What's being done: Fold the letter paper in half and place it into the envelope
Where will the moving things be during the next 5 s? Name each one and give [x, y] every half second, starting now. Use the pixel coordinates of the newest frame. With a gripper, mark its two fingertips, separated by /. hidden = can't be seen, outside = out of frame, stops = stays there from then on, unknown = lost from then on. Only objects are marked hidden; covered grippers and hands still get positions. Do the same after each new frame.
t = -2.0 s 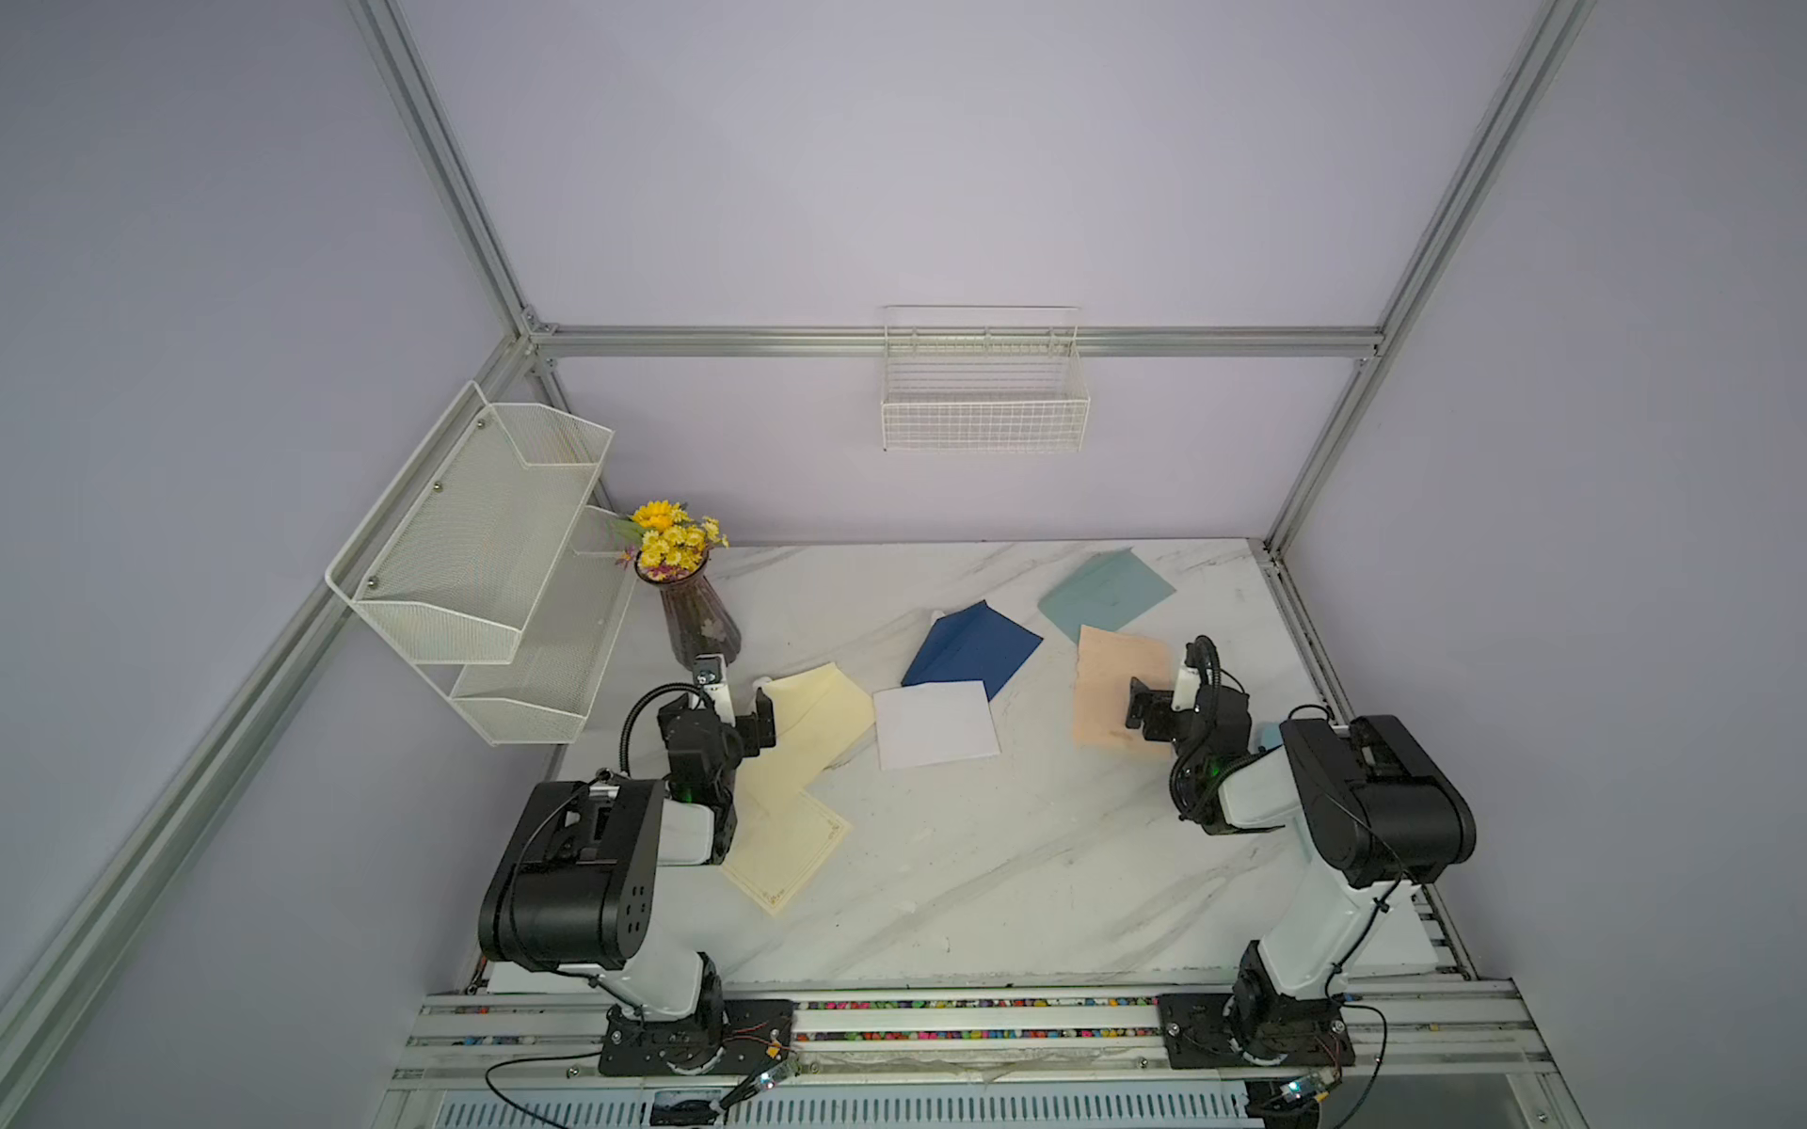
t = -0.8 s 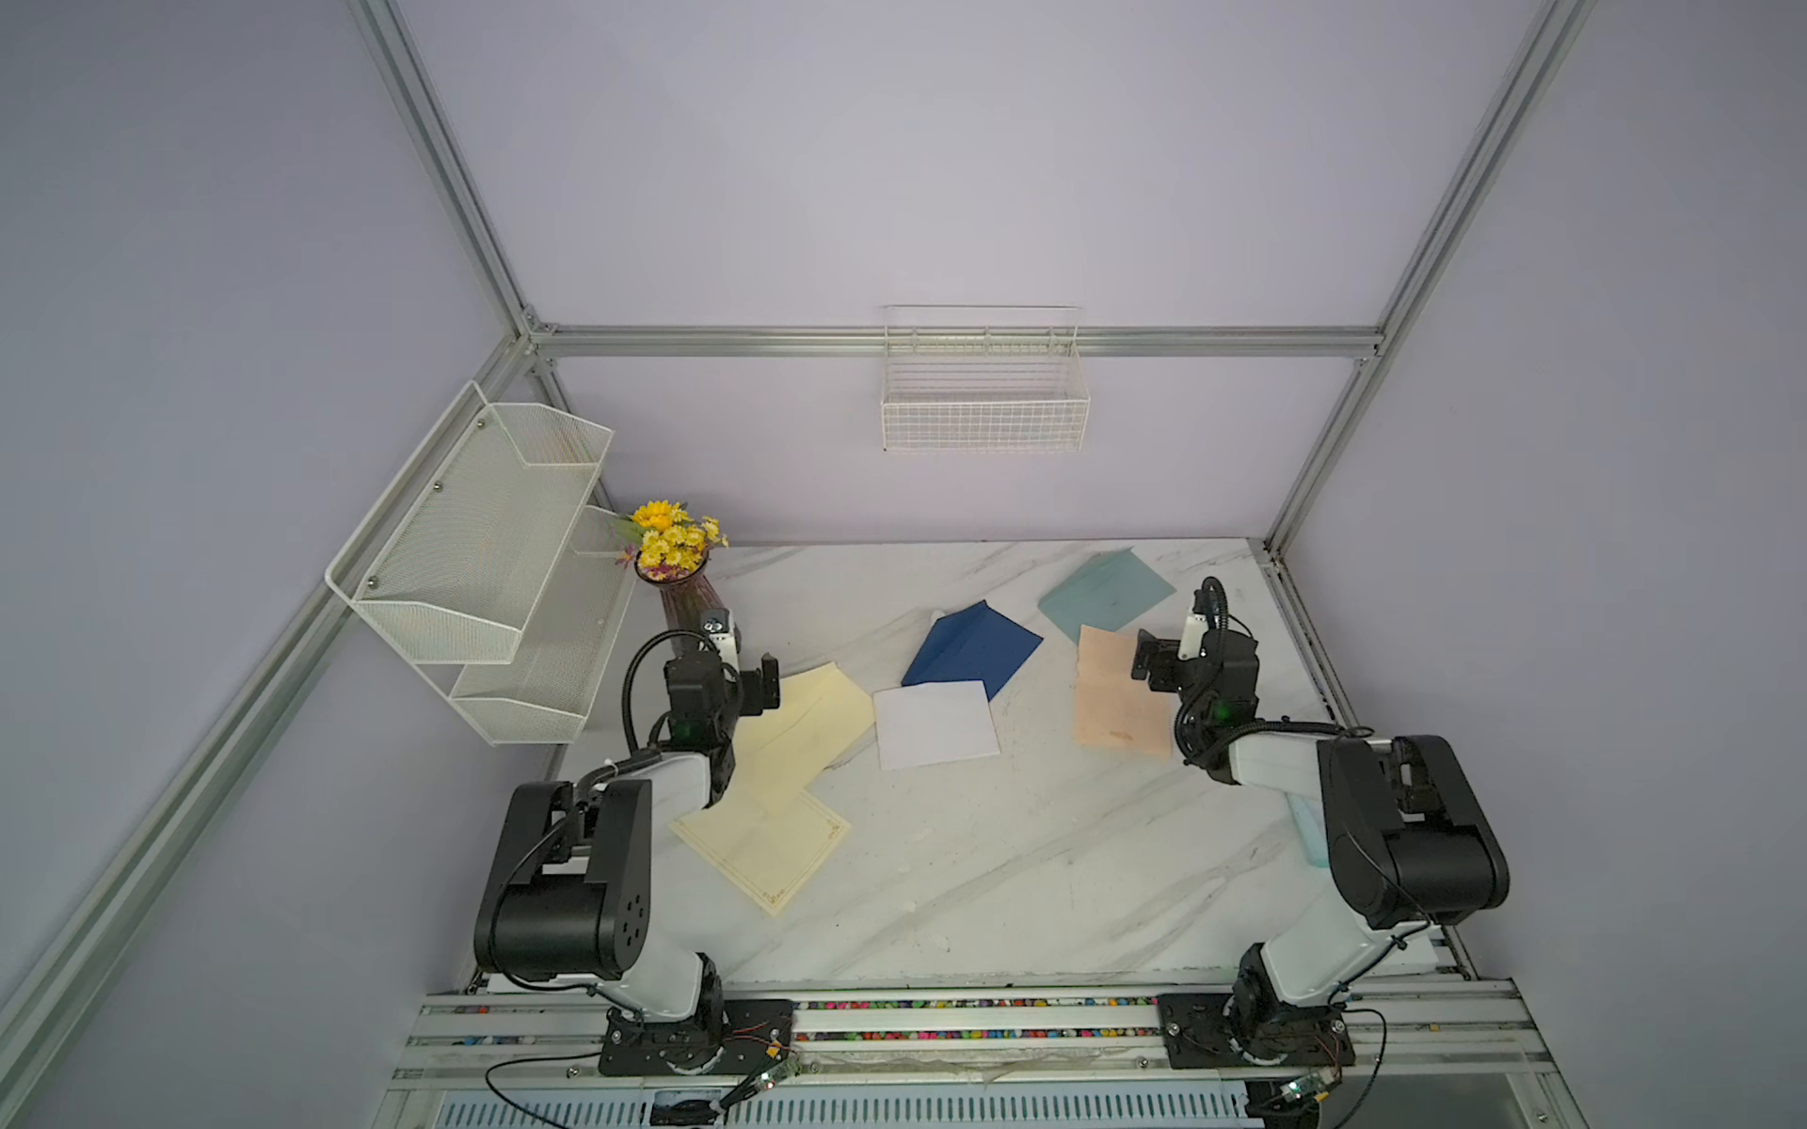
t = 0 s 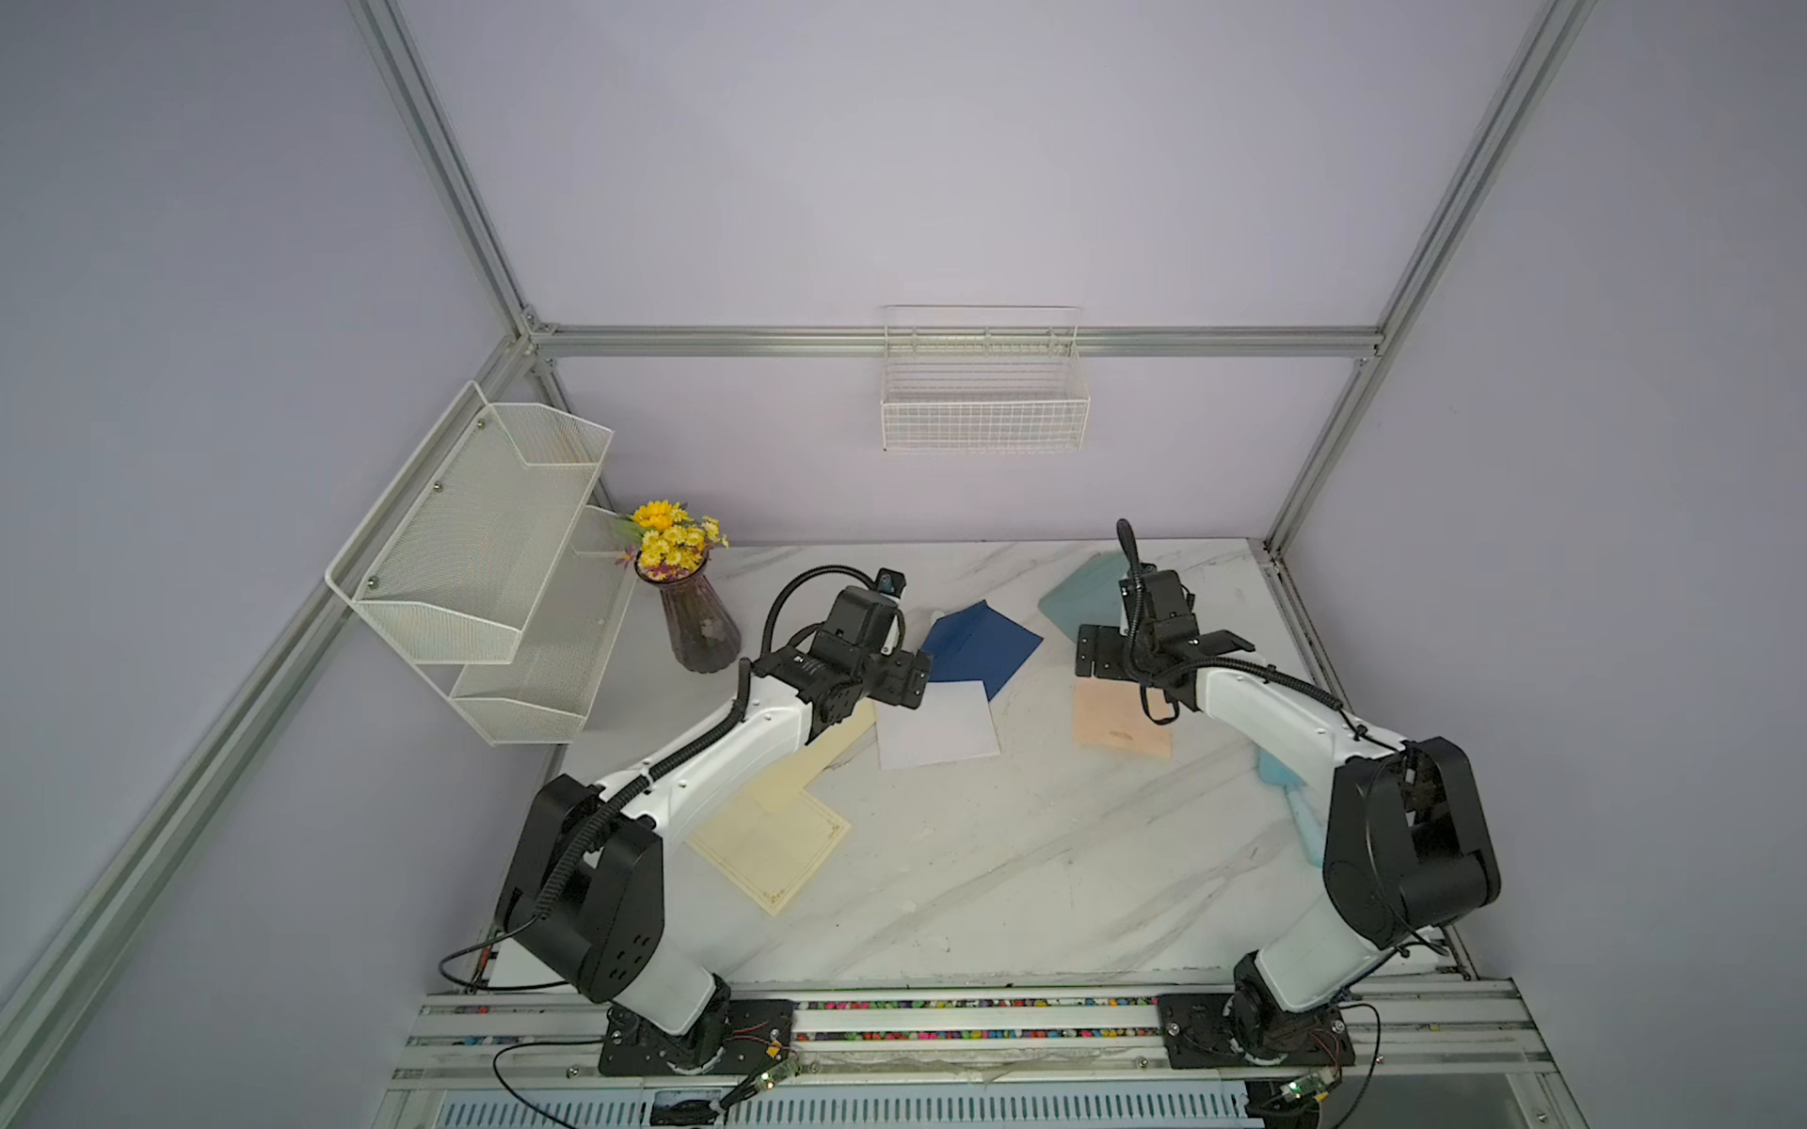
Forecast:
peach letter paper: [1124, 692] [1124, 692] [1124, 692] [1133, 712] [1143, 737] [1152, 762] [1152, 762] [1152, 762] [1152, 762] [1095, 754] [1061, 759]
robot's left gripper: [853, 645]/[920, 666] [942, 659]/[1007, 674] [951, 676]/[1017, 687] [954, 677]/[1020, 688] [1007, 654]/[1071, 665] [1090, 681]/[1125, 686] [1105, 695]/[1140, 700] [1080, 742]/[1093, 744] [1057, 760]/[1065, 762] [1027, 743]/[1039, 747] [987, 731]/[1020, 744]
robot's right gripper: [1081, 648]/[1146, 654] [1084, 683]/[1148, 697] [1098, 704]/[1155, 721] [1102, 727]/[1159, 745] [1120, 775]/[1182, 796] [1144, 747]/[1212, 774] [1170, 777]/[1233, 808] [1210, 776]/[1222, 783] [1212, 763]/[1213, 764] [1140, 725]/[1142, 726] [1061, 702]/[1070, 707]

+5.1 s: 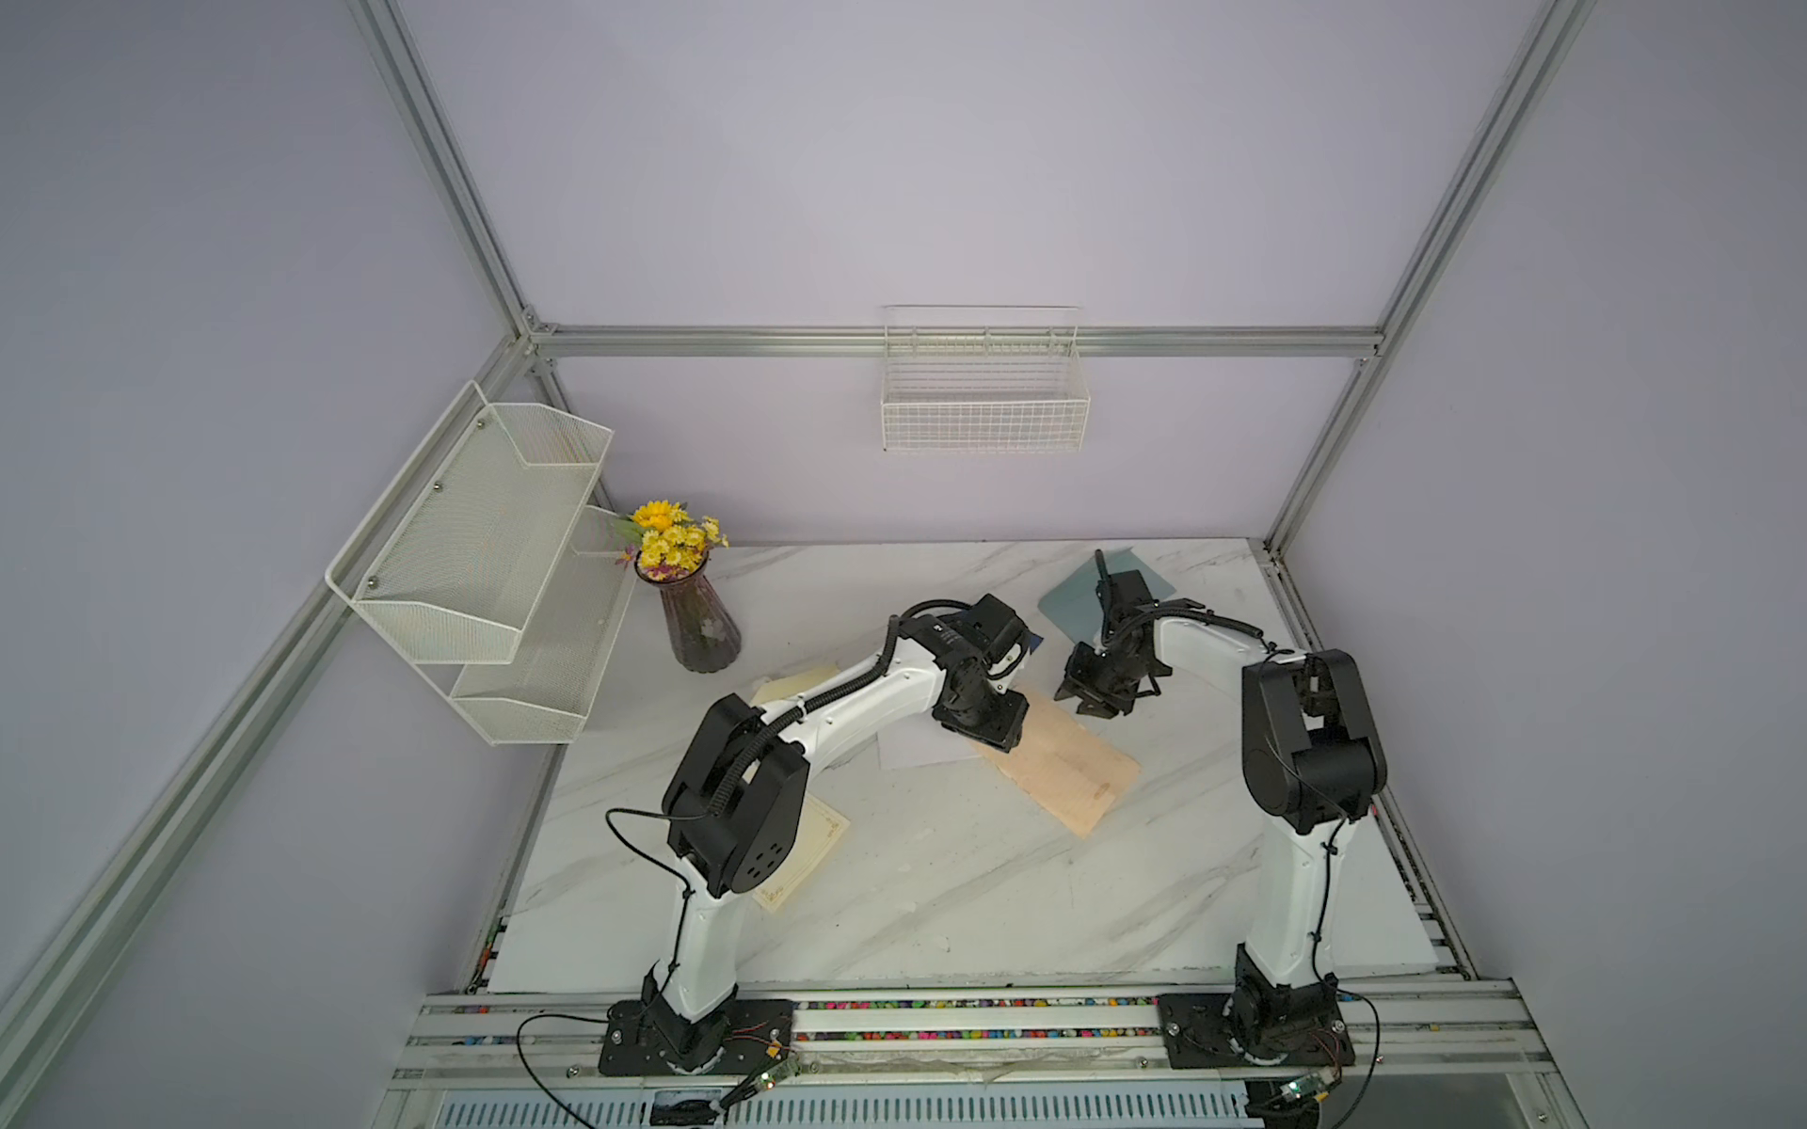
robot's left gripper: [986, 729]/[1020, 741] [1008, 729]/[1009, 729] [1010, 732]/[1011, 732] [1013, 732]/[1014, 732] [1015, 733]/[1016, 733] [1012, 748]/[1023, 752] [1029, 772]/[1035, 774] [1029, 778]/[1030, 779] [1027, 782]/[1028, 782] [1008, 789]/[1009, 789] [1027, 754]/[1028, 754]
robot's right gripper: [1056, 696]/[1078, 710] [1067, 733]/[1122, 769] [1077, 781]/[1133, 821] [1065, 765]/[1111, 805] [1084, 761]/[1097, 772] [1122, 765]/[1124, 766] [1135, 787]/[1137, 788] [1110, 767]/[1125, 775] [1065, 758]/[1103, 793] [1046, 739]/[1086, 782] [1045, 735]/[1084, 778]

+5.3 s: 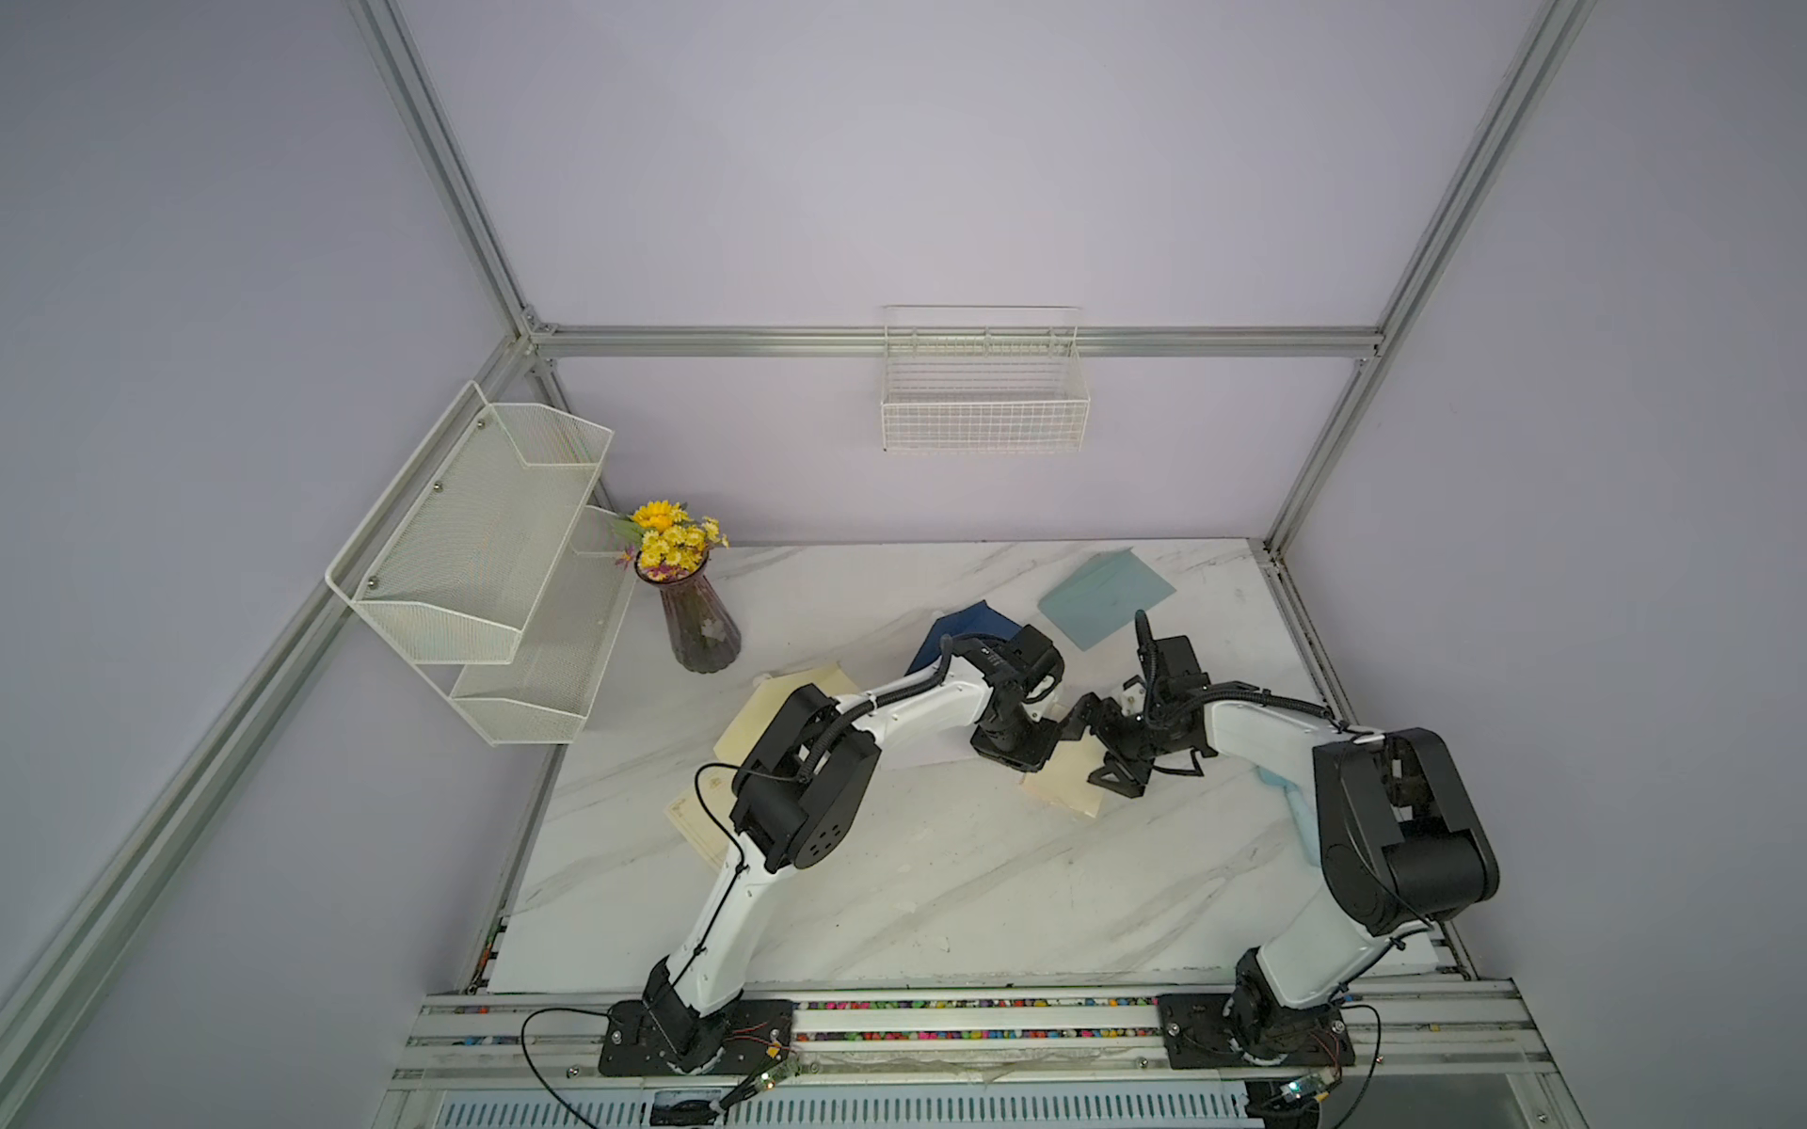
peach letter paper: [1067, 771] [1070, 766] [1072, 761] [1070, 757] [1066, 754] [1062, 751] [1076, 781] [1085, 797] stops
robot's left gripper: [1037, 767]/[1038, 767] [1042, 772]/[1043, 772] [1042, 771]/[1044, 772] [1042, 772]/[1043, 772] [1041, 773]/[1042, 773] [1022, 755]/[1023, 755] [1023, 771]/[1023, 771] [1051, 801]/[1052, 801] stops
robot's right gripper: [1050, 735]/[1089, 778] [1060, 726]/[1099, 769] [1109, 714]/[1147, 757] [1103, 723]/[1134, 754] [1097, 730]/[1115, 750] [1110, 737]/[1110, 738] [1127, 775]/[1128, 776] [1133, 796]/[1134, 797] [1134, 788]/[1135, 789] [1110, 761]/[1132, 788] [1101, 742]/[1119, 769]

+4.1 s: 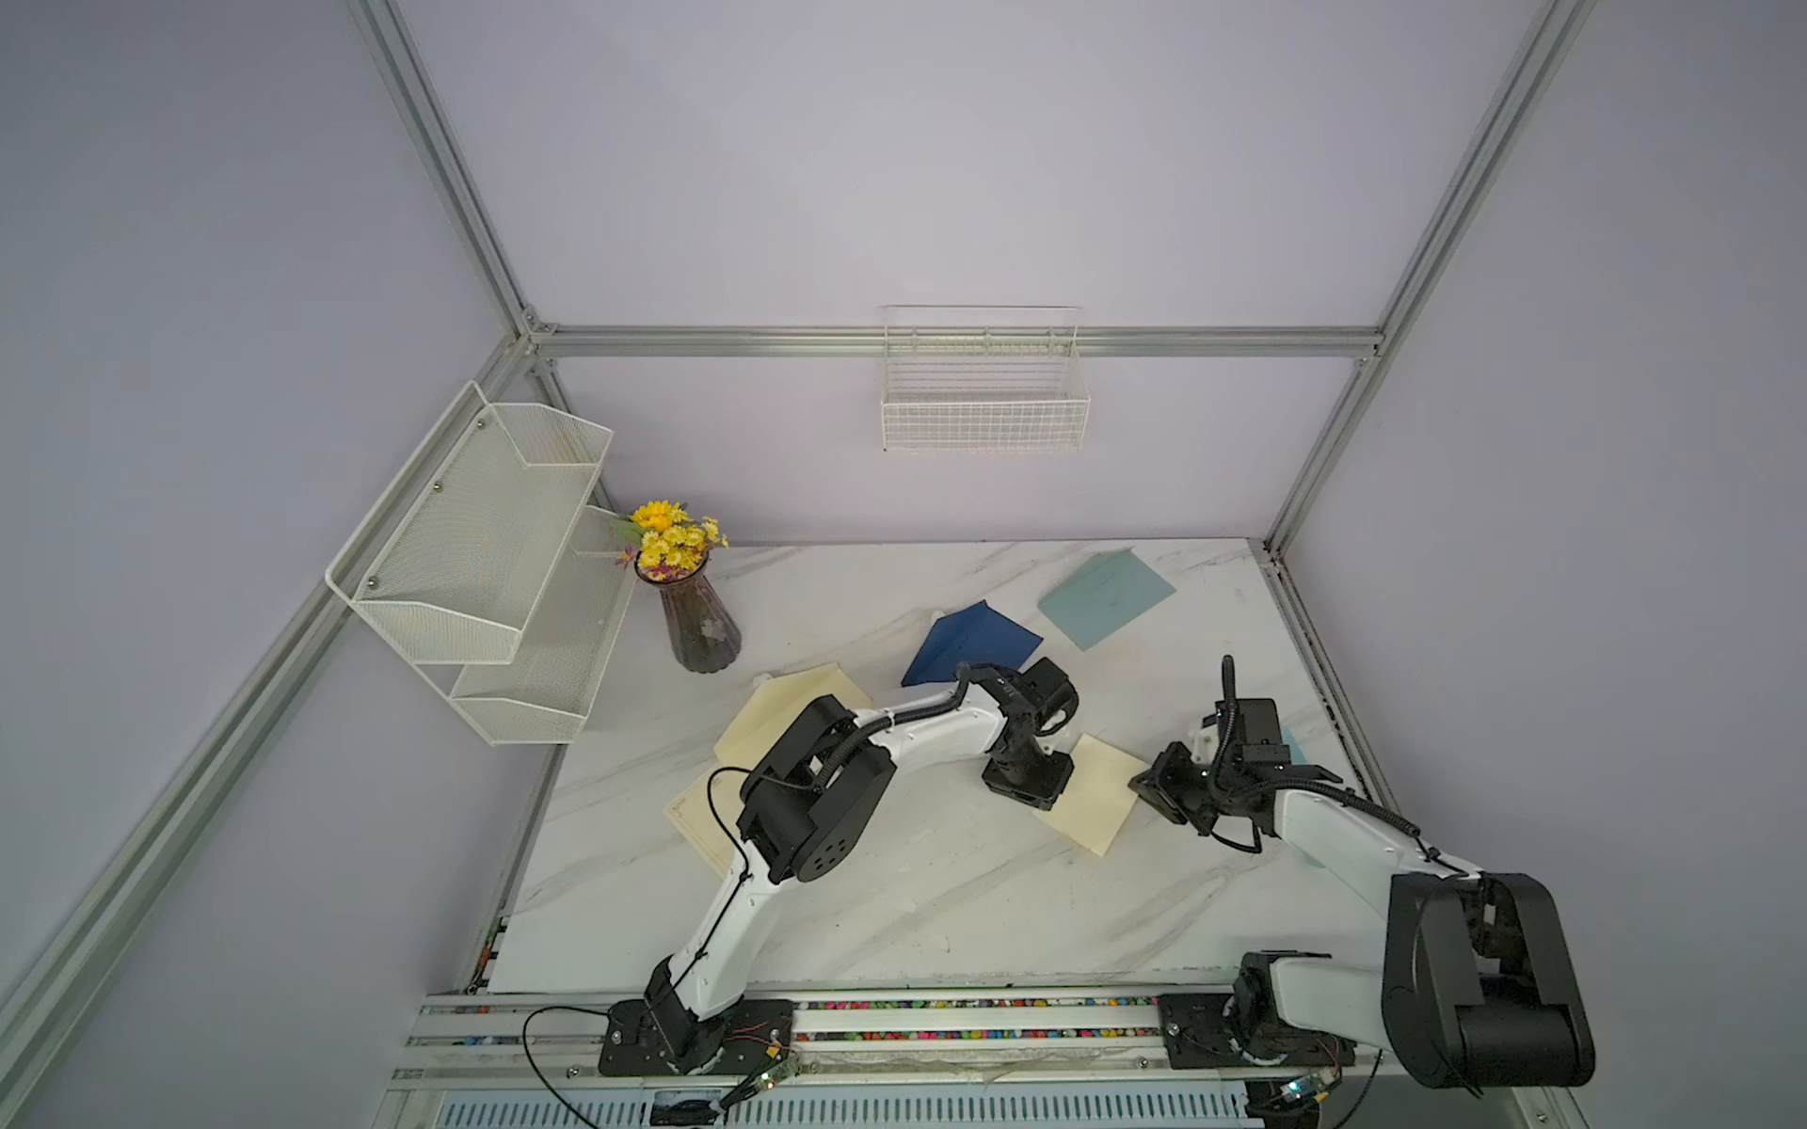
peach letter paper: [1093, 796] [1089, 800] [1085, 803] [1081, 807] [1076, 805] [1071, 803] [1067, 802] [1065, 804] [1056, 776] stops
robot's left gripper: [1049, 808]/[1051, 808] [1051, 809]/[1053, 809] [1051, 809]/[1052, 809] [1049, 808]/[1050, 808] [1046, 806]/[1048, 807] [1039, 802]/[1040, 802] [1030, 797]/[1032, 797] [1029, 797]/[1030, 798] [1025, 796]/[1026, 796] [1015, 793]/[1016, 793] [1007, 789]/[1009, 790]
robot's right gripper: [1131, 784]/[1138, 791] [1107, 757]/[1129, 784] [1100, 740]/[1117, 767] [1096, 758]/[1113, 785] [1102, 789]/[1127, 818] [1109, 785]/[1137, 813] [1105, 781]/[1135, 813] [1083, 776]/[1112, 803] [1091, 753]/[1120, 776] [1077, 759]/[1113, 780] [1054, 756]/[1081, 768]

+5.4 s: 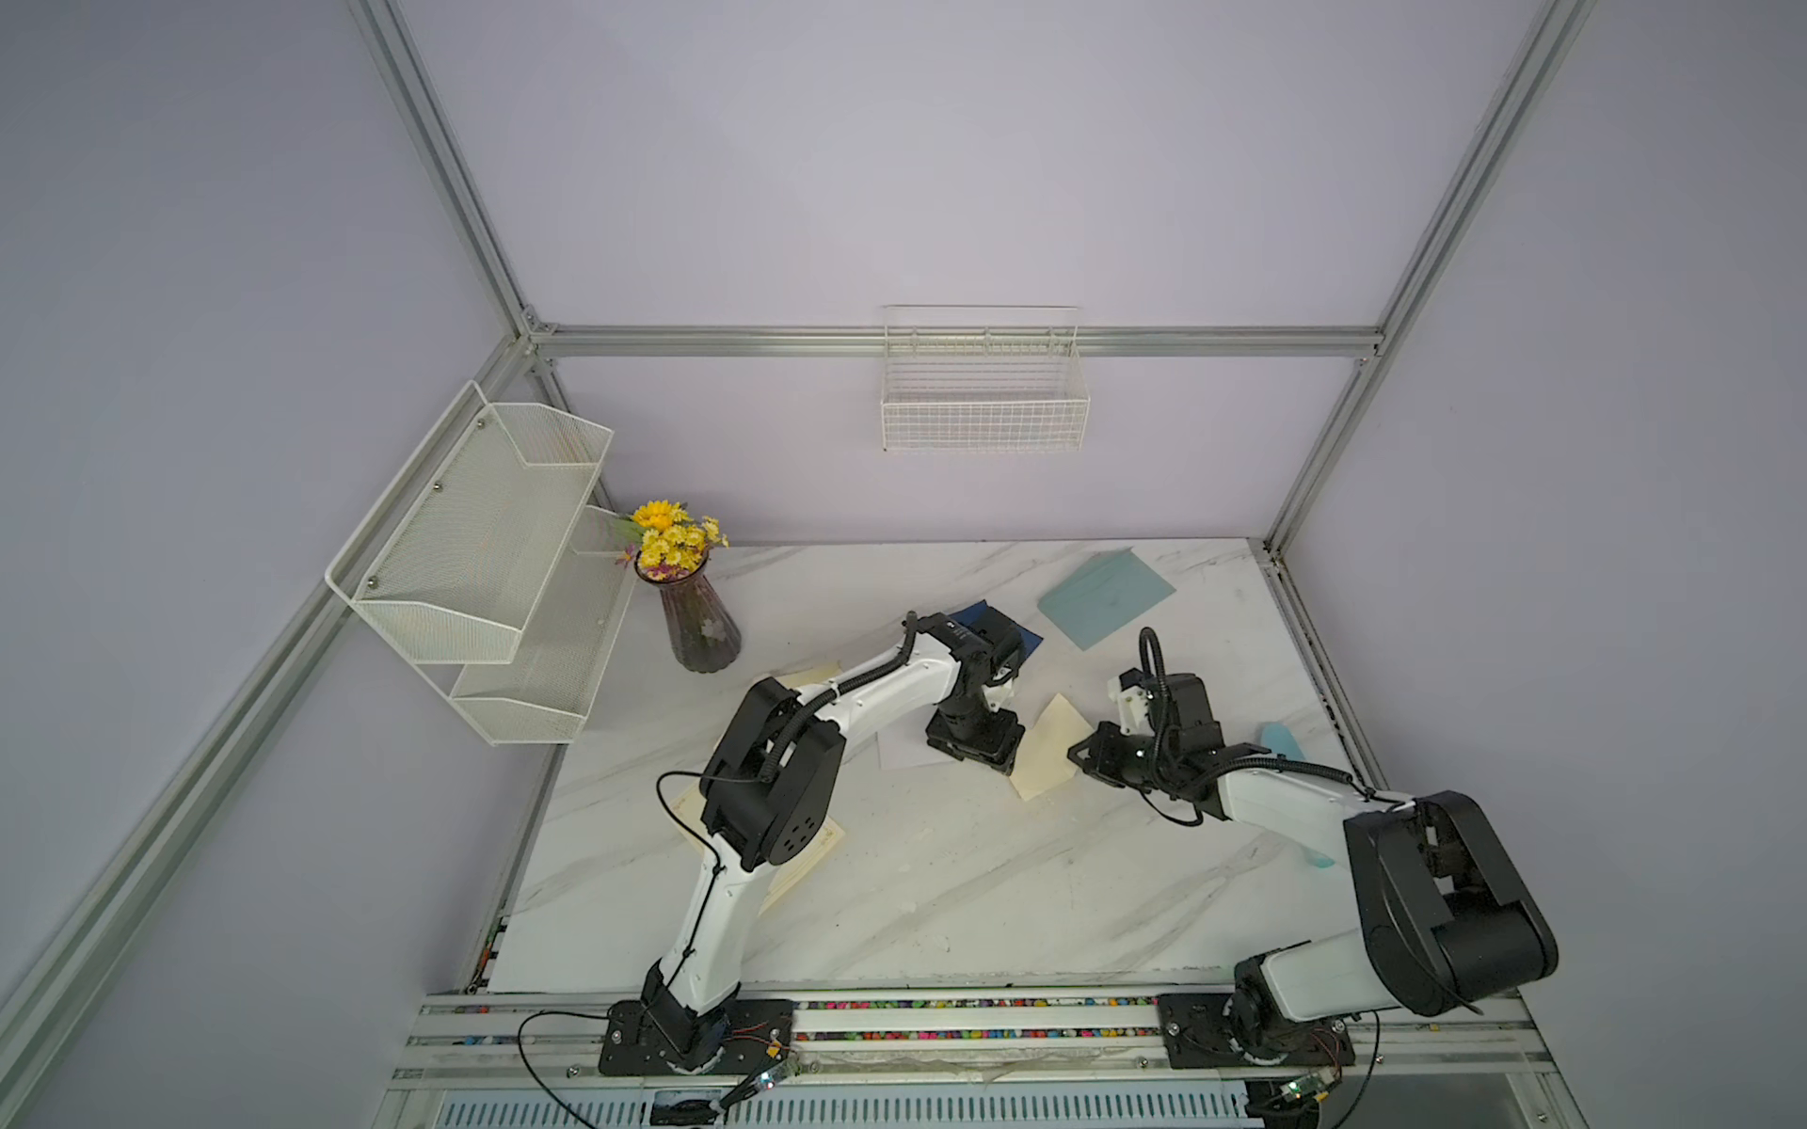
peach letter paper: [1045, 748] [1048, 720] [1040, 713] [1036, 703] [1032, 688] [1022, 669] [1015, 654] [1011, 650] [1004, 652] stops
robot's left gripper: [967, 757]/[1011, 772] [967, 735]/[1030, 735] [978, 742]/[1028, 725] [994, 713]/[1012, 702] [1002, 696]/[1003, 696] [997, 659]/[998, 658] [983, 664]/[983, 663] [981, 660]/[982, 660] [978, 668]/[978, 667] stops
robot's right gripper: [1069, 754]/[1071, 755] [1067, 727]/[1069, 728] [1060, 721]/[1061, 722] [1056, 715]/[1057, 715] [1043, 689]/[1063, 710] [1019, 675]/[1039, 710] [1009, 674]/[1018, 701] [990, 684]/[997, 707] [989, 691]/[990, 692] stops

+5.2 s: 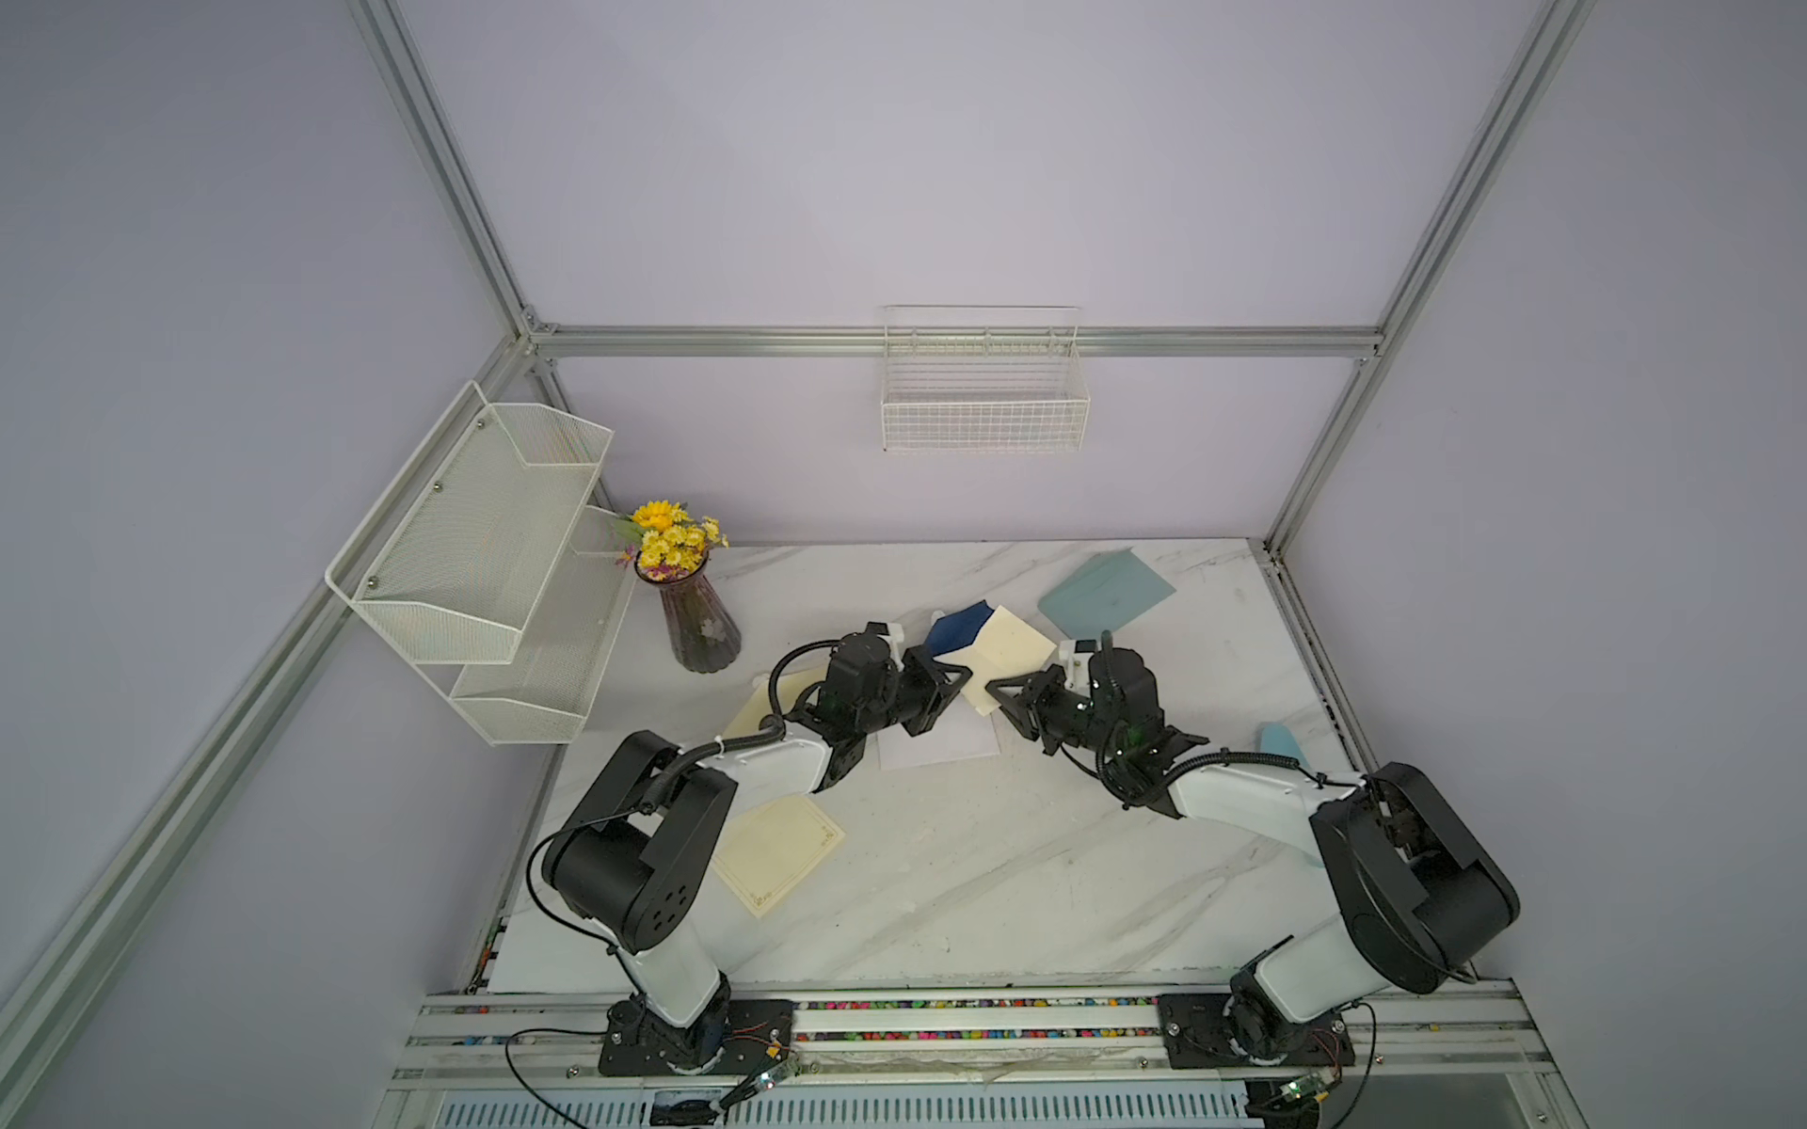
robot's left gripper: [969, 673]/[970, 673] [965, 683]/[965, 682] [961, 692]/[961, 690] [953, 701]/[954, 700] [950, 704]/[951, 704] [958, 676]/[959, 675] [962, 680]/[962, 679] [968, 668]/[969, 668] [974, 654]/[975, 653] stops
robot's right gripper: [988, 686]/[991, 694] [989, 690]/[990, 694] [998, 686]/[999, 688] [1016, 677]/[1016, 679] [1026, 676]/[1029, 683] [1049, 677]/[1070, 706] [1039, 666]/[1055, 698] [1033, 659]/[1043, 697] [1011, 655]/[1018, 697] [1011, 652]/[1012, 688] [1005, 659]/[1005, 670]

